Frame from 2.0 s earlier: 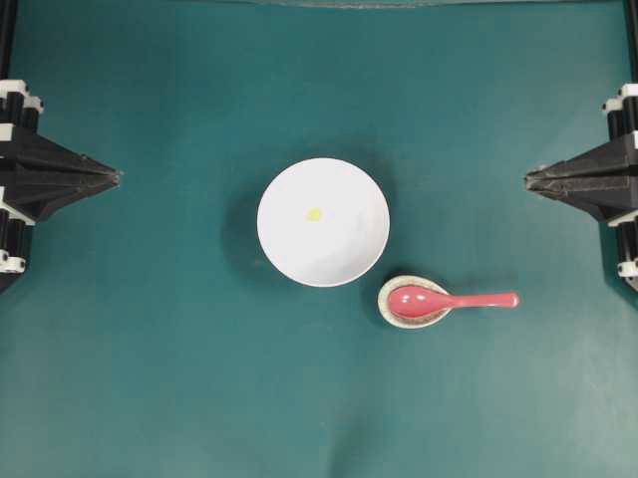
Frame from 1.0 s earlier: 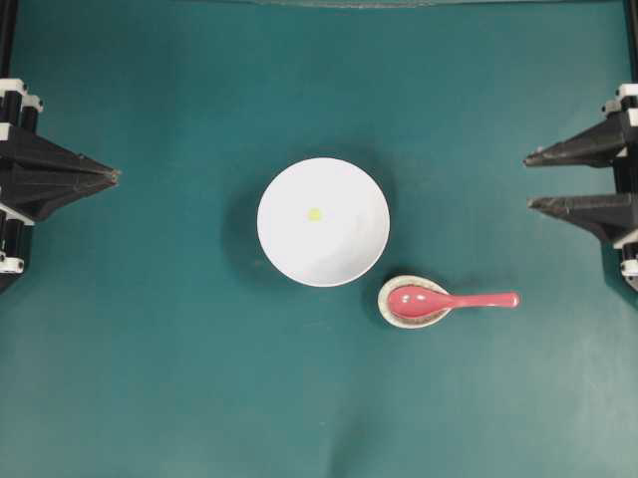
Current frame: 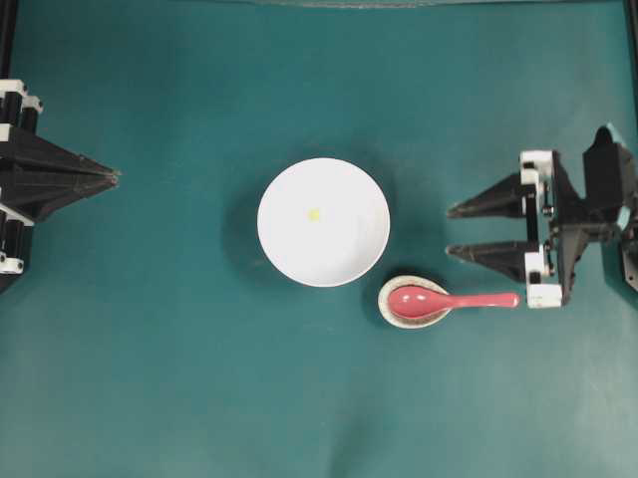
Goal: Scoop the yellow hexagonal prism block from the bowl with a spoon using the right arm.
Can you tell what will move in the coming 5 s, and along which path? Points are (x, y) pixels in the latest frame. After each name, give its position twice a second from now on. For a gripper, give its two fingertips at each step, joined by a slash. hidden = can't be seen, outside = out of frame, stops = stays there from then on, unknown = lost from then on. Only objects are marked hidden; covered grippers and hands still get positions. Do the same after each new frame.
red spoon: (446, 301) (446, 301) (446, 301) (446, 301) (446, 301) (446, 301) (446, 301) (445, 298) (443, 285) (441, 271) (424, 240)
robot's right gripper: (456, 263)/(455, 203) (467, 297)/(466, 240) (467, 309)/(468, 253) (465, 319)/(466, 263) (469, 322)/(470, 268) (471, 323)/(471, 270) (470, 323)/(469, 269) (466, 324)/(466, 272) (465, 318)/(464, 284) (472, 307)/(469, 271) (454, 250)/(454, 215)

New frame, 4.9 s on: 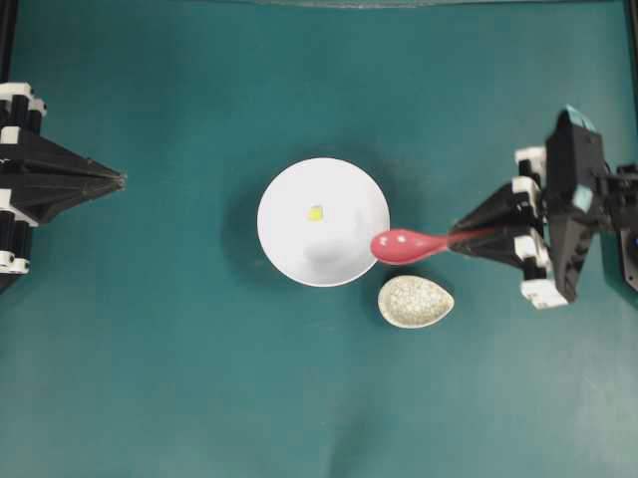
red spoon: (429, 242) (396, 227) (374, 220) (367, 218) (357, 213) (339, 207) (326, 207) (316, 218) (312, 216) (313, 209) (334, 185)
yellow hexagonal block: (314, 214) (314, 214) (314, 214) (314, 214) (308, 214) (295, 213) (280, 218) (272, 229) (271, 224) (275, 214) (296, 188)
robot's left gripper: (122, 170)/(121, 181) (124, 172)/(123, 182) (126, 152)/(126, 162) stops
robot's right gripper: (457, 256)/(457, 220) (429, 222)/(431, 187) (389, 228)/(389, 194) (385, 222)/(387, 189) (371, 220)/(374, 187) (350, 213)/(354, 180) (337, 215)/(341, 181) (331, 226)/(334, 192) (324, 228)/(327, 193) (323, 219)/(326, 183) (350, 186)/(354, 145)

